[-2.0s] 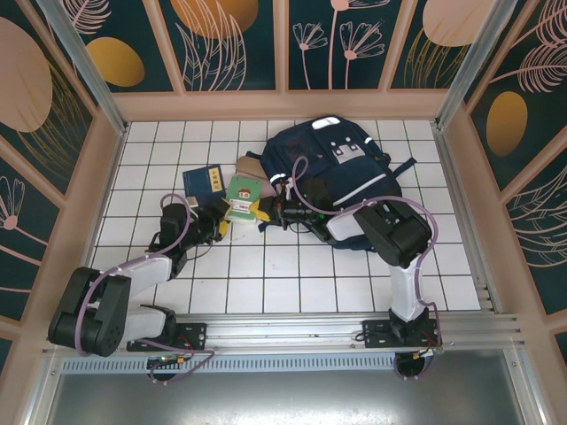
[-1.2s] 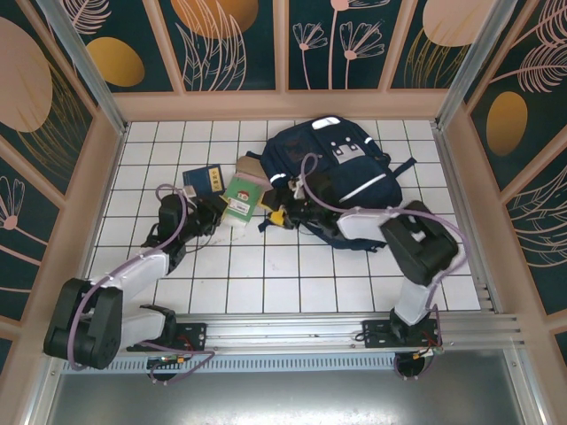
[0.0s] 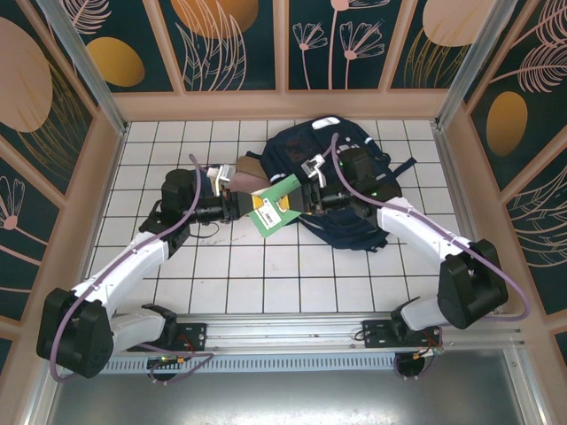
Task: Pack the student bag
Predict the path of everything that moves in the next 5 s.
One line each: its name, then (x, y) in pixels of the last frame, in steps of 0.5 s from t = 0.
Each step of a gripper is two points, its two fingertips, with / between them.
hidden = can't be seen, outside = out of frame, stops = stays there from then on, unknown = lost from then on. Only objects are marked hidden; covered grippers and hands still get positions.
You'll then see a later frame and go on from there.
green book: (277, 205) (291, 200) (296, 194) (296, 194) (297, 202) (302, 204) (338, 198) (420, 189) (414, 195) (408, 201) (405, 206)
robot's left gripper: (260, 204)/(261, 203) (250, 205)/(263, 197) (270, 209)/(276, 195) (282, 193)/(282, 188) (283, 195)/(283, 194) (286, 199)/(286, 198) (294, 177)/(305, 172) (342, 171)/(359, 170) (358, 189)/(370, 189) (357, 193)/(367, 196) (359, 190)/(359, 191)
robot's right gripper: (282, 204)/(289, 207) (301, 201)/(303, 202) (299, 196)/(300, 198) (299, 197)/(300, 199) (304, 194)/(312, 201) (304, 203)/(308, 206) (346, 190)/(349, 192) (417, 191)/(422, 195) (401, 201)/(405, 205) (399, 204)/(403, 207) (404, 205)/(408, 208)

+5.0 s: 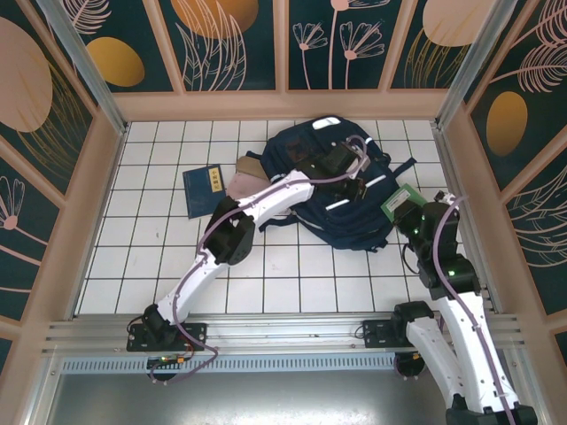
green book: (405, 206) (415, 201) (369, 191) (335, 173) hidden hidden hidden hidden hidden hidden hidden
navy backpack: (332, 182) (324, 174) (320, 169) (320, 169) (318, 166) (319, 169) (320, 172) stops
brown glasses case: (259, 170) (254, 170) (246, 172) (246, 172) (245, 172) (245, 172) (245, 172) (245, 172) hidden hidden hidden
robot's left gripper: (359, 190)/(359, 190) (327, 119)/(327, 118) (332, 120)/(332, 120) (333, 120)/(333, 119) (326, 115)/(326, 115) (325, 115)/(326, 115) (340, 147)/(340, 146) (325, 162)/(338, 159) (195, 169)/(207, 154) (181, 183)/(191, 167) (179, 183)/(191, 168)
robot's right gripper: (404, 205)/(408, 208) (412, 203)/(415, 207) (369, 188)/(370, 191) (335, 165)/(336, 168) (315, 149)/(322, 165) (336, 171)/(348, 189) (401, 184)/(413, 202) (387, 183)/(404, 196) (275, 176)/(293, 178) (218, 178)/(234, 178) (218, 179)/(233, 179)

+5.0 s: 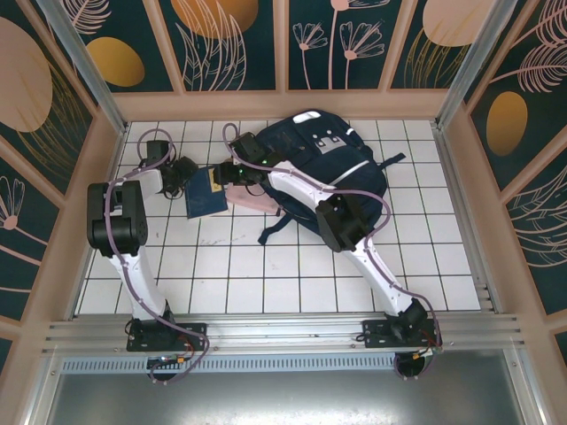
blue book with yellow label: (205, 190) (210, 191) (221, 196) (236, 207) (239, 210) (235, 207) (233, 206) (232, 205) (234, 211) (235, 216) (237, 221)
pink pencil case: (259, 196) (262, 196) (272, 201) (290, 210) (294, 212) stops
robot's left gripper: (180, 184)/(191, 170) (195, 177)/(208, 165) (207, 178)/(215, 165) (223, 191)/(233, 178) (222, 198)/(233, 185) (222, 199)/(232, 186) (222, 199)/(232, 185) (194, 198)/(205, 182) (209, 229)/(216, 210) (205, 232)/(211, 213) (200, 233)/(206, 214)
robot's right gripper: (218, 179)/(233, 179) (221, 179)/(237, 180) (230, 180)/(245, 182) (253, 201)/(269, 204) (246, 224)/(260, 229) (237, 220)/(249, 226) (235, 217)/(241, 220) (232, 204)/(237, 207) (224, 193)/(229, 197) (228, 193)/(239, 197) (236, 201)/(250, 199)

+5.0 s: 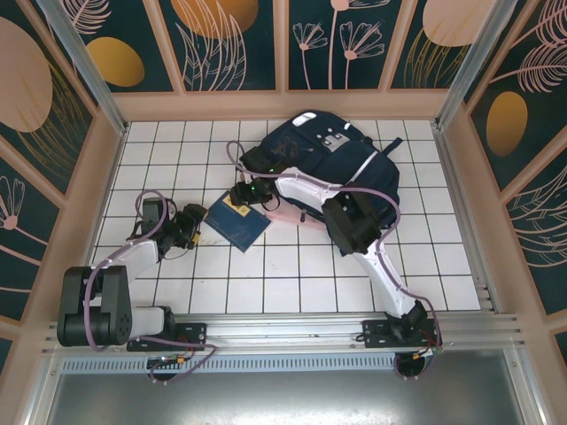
blue book with yellow label: (237, 221) (237, 222) (237, 223) (237, 229) (240, 209) (238, 202) (228, 201) (213, 172) (214, 163) (218, 161) (222, 159)
robot's left gripper: (199, 232)/(206, 214) (213, 230)/(221, 212) (213, 230)/(221, 212) (206, 221)/(218, 204) (202, 224)/(213, 206) (220, 202)/(224, 188) (219, 192)/(220, 189) (197, 154)/(197, 152) (183, 147)/(182, 145) (191, 152)/(190, 149) (207, 152)/(206, 150)
robot's right gripper: (236, 201)/(250, 199) (236, 207)/(247, 206) (239, 206)/(242, 207) (243, 211)/(243, 211) (255, 195)/(255, 195) (250, 187)/(250, 187) (244, 186)/(247, 189) (268, 156)/(283, 170) (267, 171)/(285, 183) (249, 175)/(266, 186) (230, 173)/(239, 186)

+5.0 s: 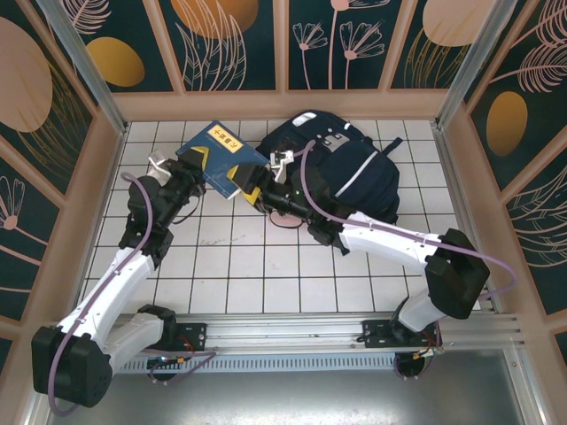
blue book with yellow label: (222, 159) (226, 166) (350, 143) (376, 167) (402, 191) (413, 202) (412, 204) (410, 202) (428, 174) (432, 183) (374, 182)
navy backpack: (327, 172) (327, 172) (327, 172) (327, 172) (327, 172) (327, 172) (327, 172) (327, 172) (330, 172) (322, 167) (317, 166)
robot's left gripper: (207, 152)/(206, 149) (212, 160)/(211, 157) (254, 133)/(264, 120) (350, 162)/(365, 160) (351, 165)/(365, 164) (359, 174)/(371, 174) (358, 174)/(364, 175) (360, 174)/(361, 174) (348, 139)/(349, 139) (329, 122)/(330, 122) (326, 120)/(327, 120)
robot's right gripper: (230, 174)/(239, 187) (238, 170)/(239, 172) (350, 151)/(351, 153) (422, 197)/(422, 200) (412, 205)/(413, 207) (410, 204)/(411, 207) (409, 207)/(409, 209) (409, 206)/(409, 209) (425, 182)/(426, 184) (429, 191)/(430, 194) (377, 190)/(378, 191)

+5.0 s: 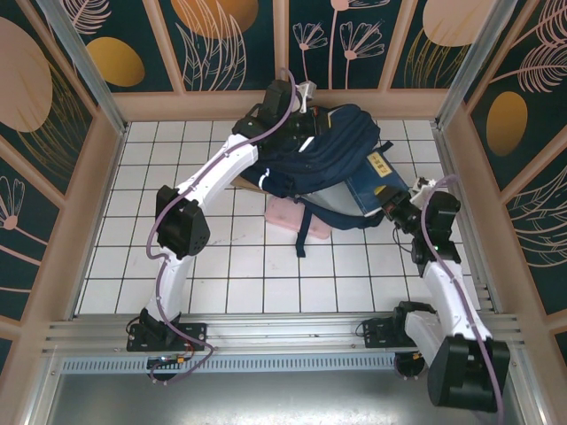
green book: hidden hidden (314, 165) (305, 147) (296, 139) hidden hidden hidden hidden hidden hidden
blue book with yellow label: (374, 182) (338, 162) hidden hidden hidden hidden hidden hidden hidden hidden hidden
navy backpack: (317, 166) (315, 165) (313, 158) (307, 135) (299, 126) (271, 138) (243, 149) (214, 161) (218, 173) (220, 180) (219, 180)
pink pencil case: (299, 218) (299, 218) (299, 218) (299, 218) (299, 218) (298, 219) (297, 221) (296, 222) (289, 232) (285, 237) (281, 238)
robot's left gripper: (326, 120)/(327, 120) (326, 116)/(327, 116) (311, 101)/(312, 101) (294, 78)/(294, 77) (265, 63)/(266, 63) (201, 45)/(202, 45) (181, 72)/(181, 71) (185, 113)/(186, 112) (203, 138)/(206, 135) (225, 182)/(239, 175) (258, 244)/(270, 240)
robot's right gripper: (377, 190)/(377, 191) (331, 166)/(332, 168) (316, 141)/(331, 157) (371, 161)/(390, 177) (351, 193)/(366, 206) (325, 201)/(343, 210) (304, 188)/(326, 192) (288, 214)/(310, 213) (275, 239)/(299, 234) (280, 245)/(303, 242) (280, 240)/(298, 244)

